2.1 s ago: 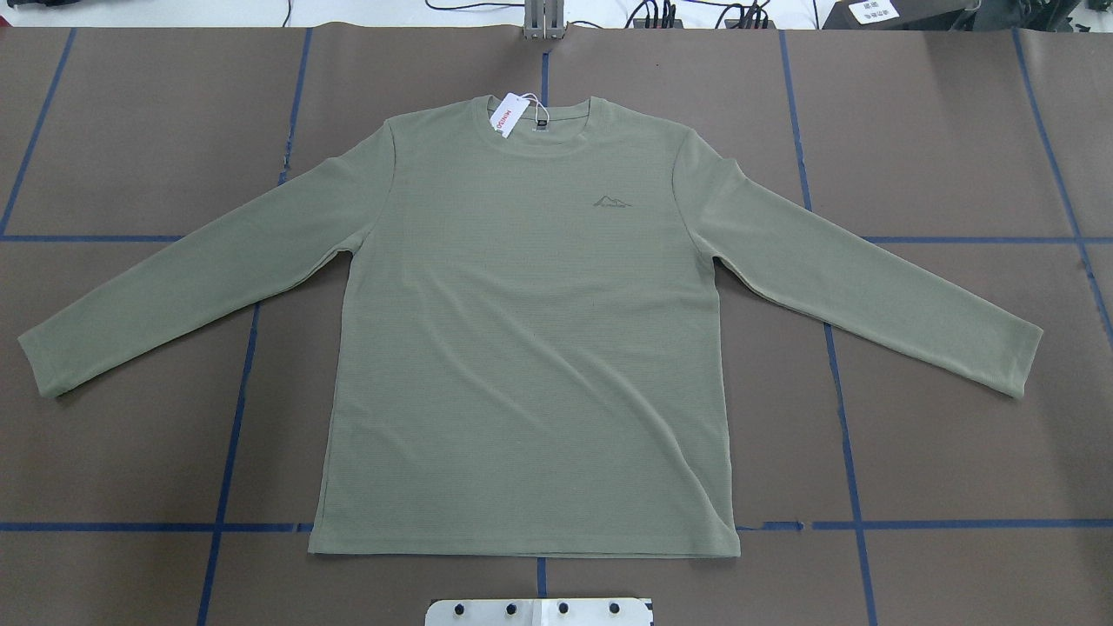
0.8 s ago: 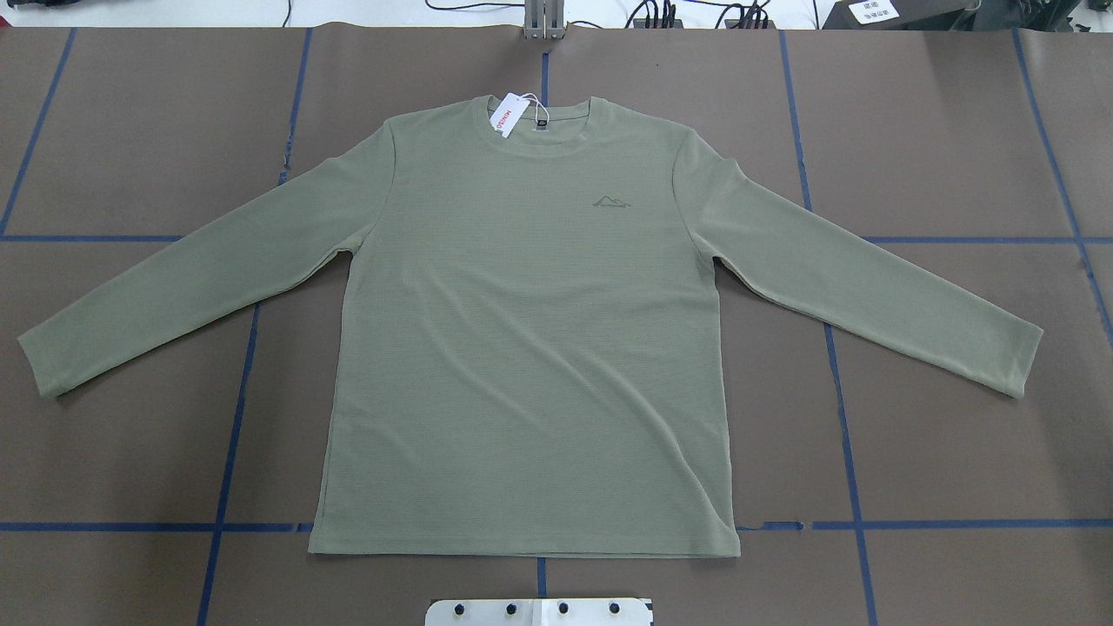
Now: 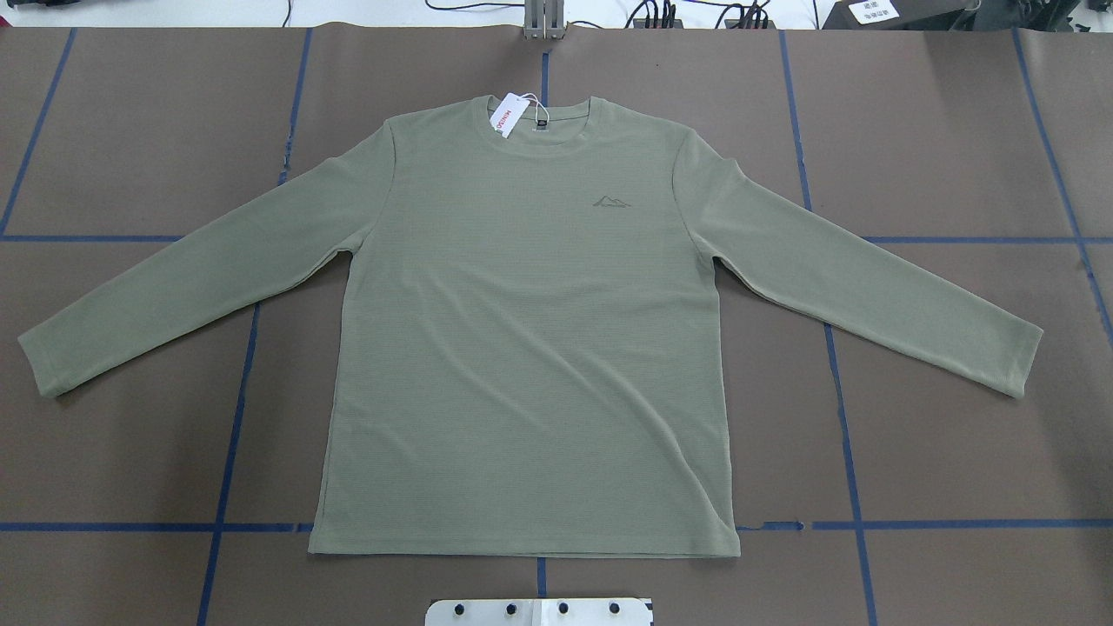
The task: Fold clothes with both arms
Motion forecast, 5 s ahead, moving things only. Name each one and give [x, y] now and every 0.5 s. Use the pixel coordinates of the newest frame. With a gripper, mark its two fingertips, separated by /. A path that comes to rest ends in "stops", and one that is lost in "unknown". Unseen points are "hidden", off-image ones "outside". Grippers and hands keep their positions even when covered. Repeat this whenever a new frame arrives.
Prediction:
green long-sleeve shirt: [530, 325] [530, 325] [530, 325] [530, 325] [530, 325] [530, 325] [530, 325] [530, 324] [524, 323] [507, 322] [494, 323]
robot's right gripper: outside outside [1040, 314]/[1088, 318] [1016, 322]/[1059, 325] [1016, 329]/[1056, 331] [1012, 328]/[1046, 330] [1025, 328]/[1026, 328] [1013, 311]/[1014, 311] [985, 268]/[986, 269] [856, 177]/[857, 177] [656, 129]/[657, 130]

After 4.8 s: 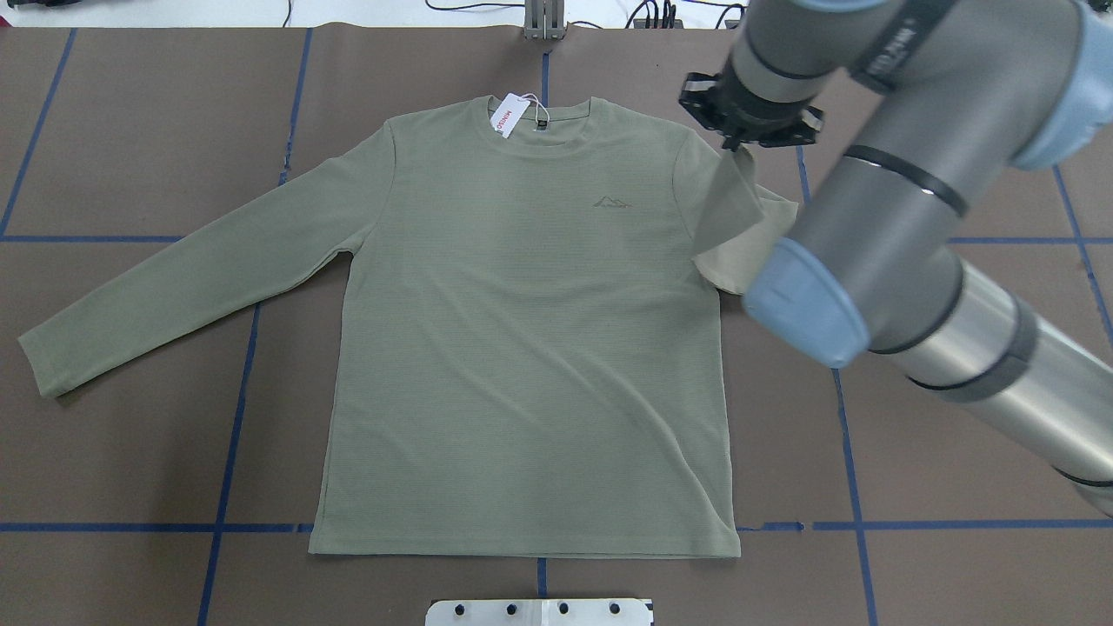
robot's left gripper: outside outside outside outside outside outside outside outside outside outside/[49, 373] [18, 357]/[66, 398]
robot's right gripper: [723, 141]/[724, 142] [522, 106]/[523, 106] [425, 152]/[426, 153] [380, 181]/[381, 181] [366, 169]/[376, 172] [338, 149]/[381, 165] [408, 90]/[480, 108] [658, 63]/[733, 63] [882, 61]/[955, 55] [935, 88]/[1008, 82] [952, 105]/[1024, 99]

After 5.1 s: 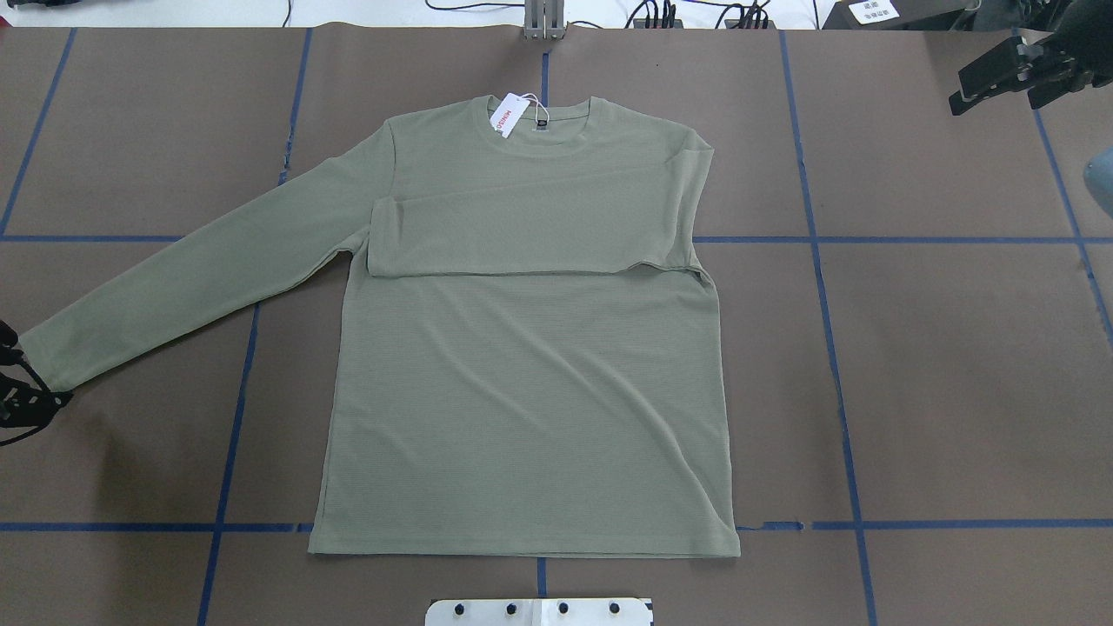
green long-sleeve shirt: [482, 329] [482, 329] [482, 329] [486, 327] [495, 326] [511, 327] [526, 330] [531, 334] stops
robot's left gripper: [20, 359]/[66, 399] [42, 374]/[60, 390] [49, 380]/[55, 384] [69, 372]/[69, 372] [113, 260]/[114, 261] [263, 129]/[264, 129] [481, 104]/[482, 104] [612, 184]/[613, 184] [666, 233]/[668, 234] [648, 242]/[689, 251] [499, 193]/[560, 215]
robot's right gripper: [954, 108]/[1026, 101] [957, 112]/[1030, 106] [960, 115]/[1033, 109] [980, 140]/[1054, 134] [1037, 177]/[1111, 169] [1067, 187]/outside [1071, 186]/outside [1071, 184]/outside [1070, 183]/outside [1047, 166]/outside [882, 149]/[948, 136]

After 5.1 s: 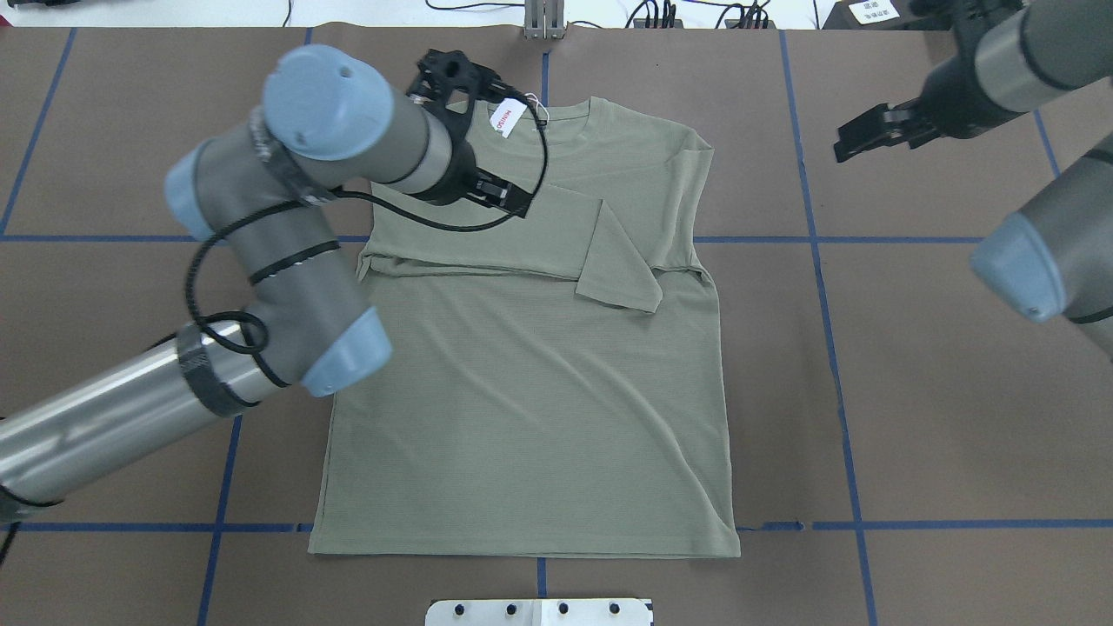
robot's left gripper: [453, 181]/[513, 206] [294, 164]/[346, 202] [262, 166]/[313, 204] stops
robot's right gripper: [831, 156]/[898, 144] [658, 200]/[724, 193] [573, 249]/[628, 238] [563, 276]/[608, 264] [563, 284]/[601, 272] [568, 290]/[598, 280] [581, 286]/[582, 285] [592, 262]/[593, 262] [656, 203]/[657, 202] [705, 182]/[705, 182] [683, 195]/[718, 179]

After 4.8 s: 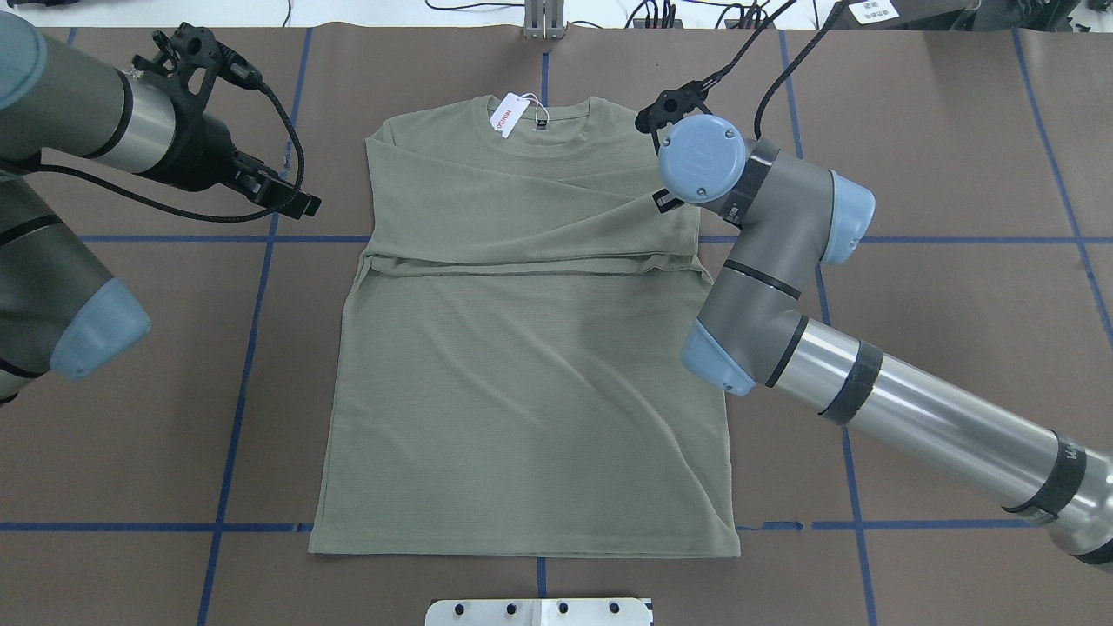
robot's left gripper: [263, 171]/[315, 206] [261, 177]/[318, 203] [238, 265]/[303, 279] [285, 404]/[345, 399] [309, 510]/[353, 499] [307, 523]/[350, 512] [312, 532]/[351, 522] [325, 530]/[341, 526] [335, 527]/[337, 527] [355, 522]/[357, 521] [359, 525]/[360, 524]
robot's right gripper: [695, 190]/[717, 178] [646, 212]/[708, 199] [657, 308]/[725, 316] [673, 427]/[743, 445] [671, 459]/[742, 477] [671, 457]/[741, 475] [671, 458]/[741, 476] [671, 459]/[741, 476] [675, 464]/[744, 482] [686, 493]/[744, 517] [700, 528]/[757, 549]

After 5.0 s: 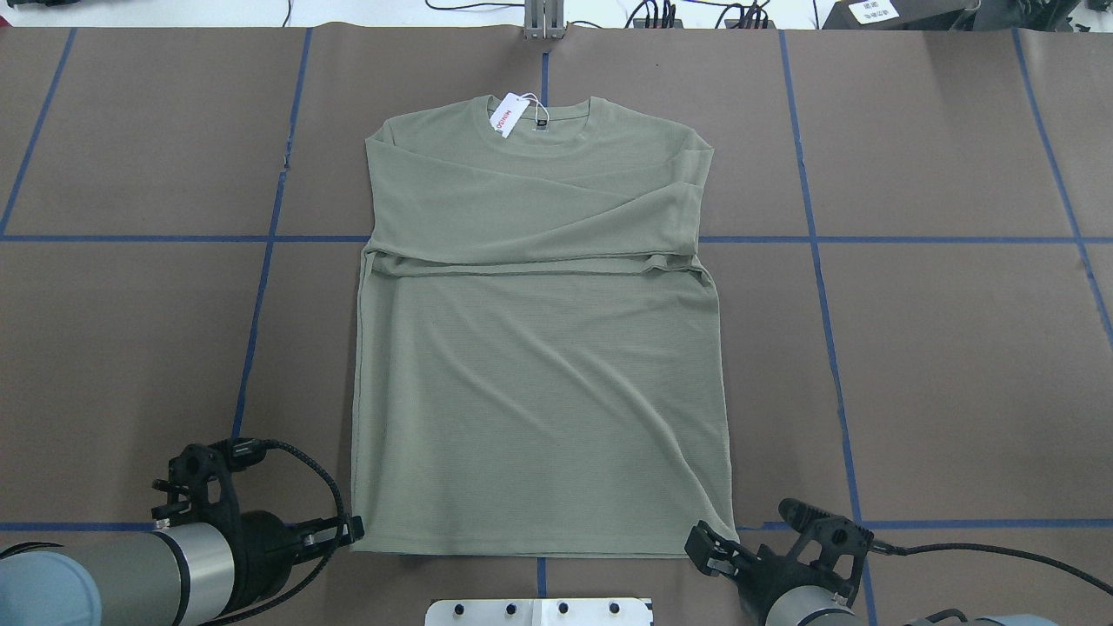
green long-sleeve shirt: [541, 336] [541, 336] [541, 336] [541, 336] [541, 354] [537, 343] [533, 327] [529, 311] [526, 303] [524, 298] [522, 294]
robot's left gripper: [359, 525]/[360, 524] [358, 525]/[360, 525] [361, 525]/[362, 524] [361, 525]/[362, 524] [341, 542]/[343, 542] [264, 585]/[266, 585] [318, 437]/[320, 437] [324, 253]/[326, 253] [329, 206]/[331, 206] stops
robot's right gripper: [700, 527]/[757, 549] [701, 536]/[753, 554] [703, 537]/[753, 555] [718, 541]/[729, 546] [750, 536]/[753, 537] [807, 554]/[811, 555] [752, 423]/[755, 424] [708, 280]/[711, 281] [672, 195]/[674, 196] [674, 172]/[676, 172] [680, 171]/[683, 171]

